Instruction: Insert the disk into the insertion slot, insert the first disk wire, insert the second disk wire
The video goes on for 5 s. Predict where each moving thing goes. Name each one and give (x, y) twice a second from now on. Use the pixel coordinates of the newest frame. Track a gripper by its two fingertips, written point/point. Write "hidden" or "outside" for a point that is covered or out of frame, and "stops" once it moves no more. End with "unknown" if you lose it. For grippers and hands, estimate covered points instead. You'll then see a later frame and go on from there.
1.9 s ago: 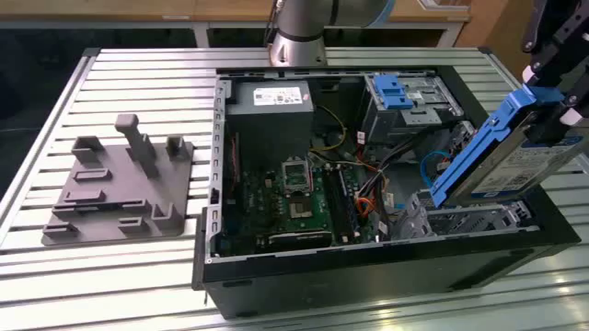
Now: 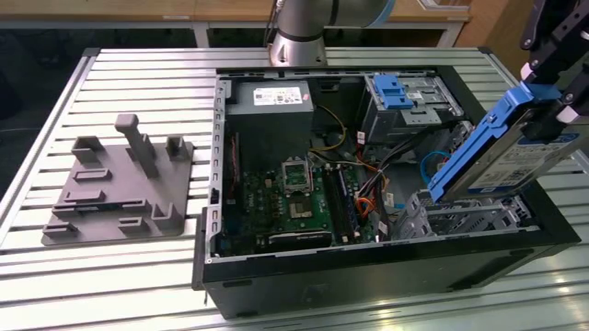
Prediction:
hard disk in blue caddy: (515, 144) (513, 140) (512, 137) (511, 134) (512, 134) (513, 133) stops

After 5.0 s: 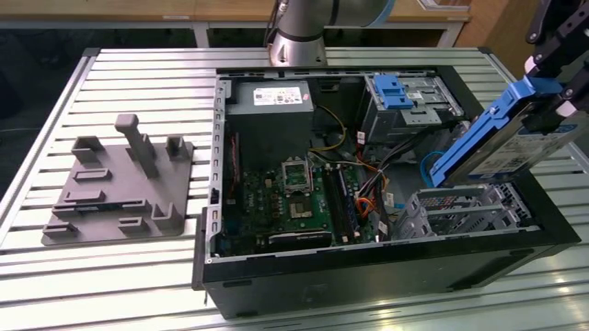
hard disk in blue caddy: (516, 132) (515, 133) (514, 134) (514, 135) (514, 136) (514, 137) (513, 139) (512, 140) stops
gripper: (514, 100)/(529, 123) (513, 102)/(528, 124) (512, 103)/(527, 126) (511, 105)/(526, 127) (511, 106)/(526, 128) (511, 107)/(526, 130) (510, 109)/(525, 132) (509, 111)/(523, 133) (507, 113)/(522, 135) stops

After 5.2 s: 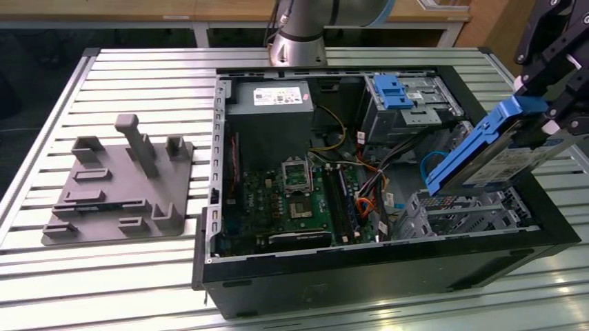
hard disk in blue caddy: (509, 144) (508, 147) (506, 149) (506, 150) (505, 152) (505, 153) (503, 155) (502, 157) (501, 158) stops
gripper: (504, 117)/(518, 139) (503, 119)/(517, 141) (502, 121)/(516, 143) (501, 123)/(515, 145) (500, 125)/(514, 147) (500, 127)/(513, 149) (499, 128)/(512, 151) (498, 130)/(511, 152) (497, 132)/(510, 154) (495, 134)/(508, 156) (494, 136)/(506, 158)

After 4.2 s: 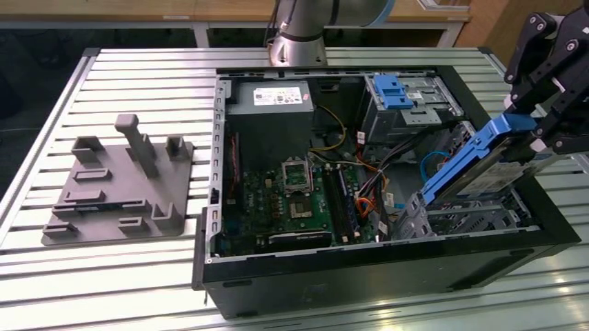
hard disk in blue caddy: (501, 159) (500, 161) (498, 163) (497, 164) (496, 165) (494, 167) (493, 169) (489, 172) (484, 177) (479, 181) (475, 185)
gripper: (496, 133)/(509, 155) (495, 135)/(508, 157) (493, 137)/(506, 159) (491, 139)/(504, 161) (490, 142)/(502, 164) (488, 144)/(500, 166) (486, 147)/(497, 169) (484, 150)/(495, 172) (481, 153)/(493, 175) (479, 157)/(490, 178) (478, 154)/(492, 181)

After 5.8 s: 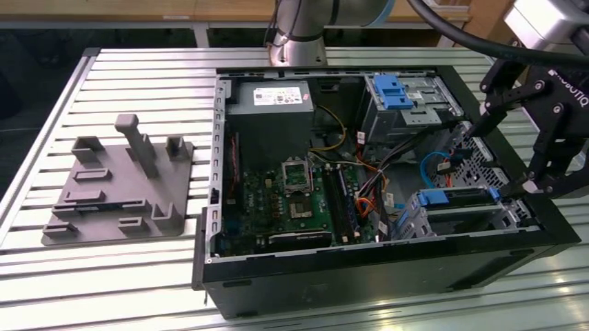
gripper: (475, 141)/(501, 192) (474, 138)/(504, 193) (474, 138)/(504, 194) (474, 138)/(504, 194) (474, 138)/(504, 194) (477, 140)/(504, 195) (478, 147)/(509, 200) (473, 145)/(505, 194) (464, 135)/(493, 180) (459, 131)/(487, 172) (457, 133)/(480, 163)

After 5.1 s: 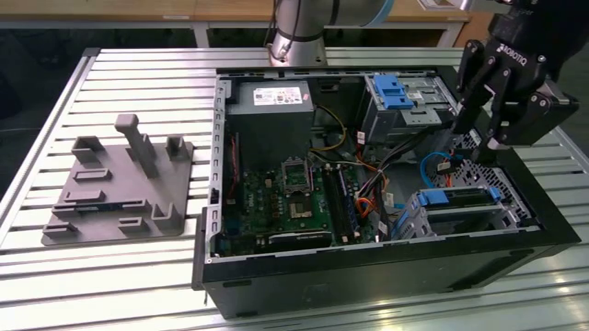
gripper: (457, 134)/(478, 162) (460, 136)/(478, 158) (468, 138)/(486, 159) (470, 139)/(488, 160) (468, 138)/(486, 158) (464, 134)/(481, 152) (462, 132)/(479, 148) (461, 136)/(479, 151) (460, 141)/(477, 156) (461, 150)/(471, 159) (461, 152)/(469, 160)

